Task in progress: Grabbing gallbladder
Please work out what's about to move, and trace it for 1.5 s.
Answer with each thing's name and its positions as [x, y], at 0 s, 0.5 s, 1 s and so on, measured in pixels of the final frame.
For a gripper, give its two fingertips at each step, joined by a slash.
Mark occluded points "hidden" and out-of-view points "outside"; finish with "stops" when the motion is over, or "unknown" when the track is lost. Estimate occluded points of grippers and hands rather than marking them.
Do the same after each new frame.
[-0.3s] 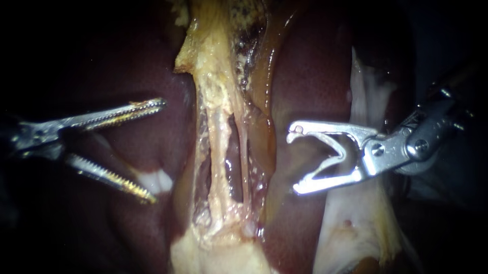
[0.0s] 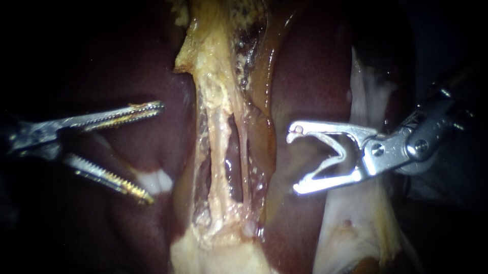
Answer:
left gripper: [162, 105]/[152, 202] [154, 63]/[161, 152] [170, 44]/[186, 109] [191, 42]/[206, 78]

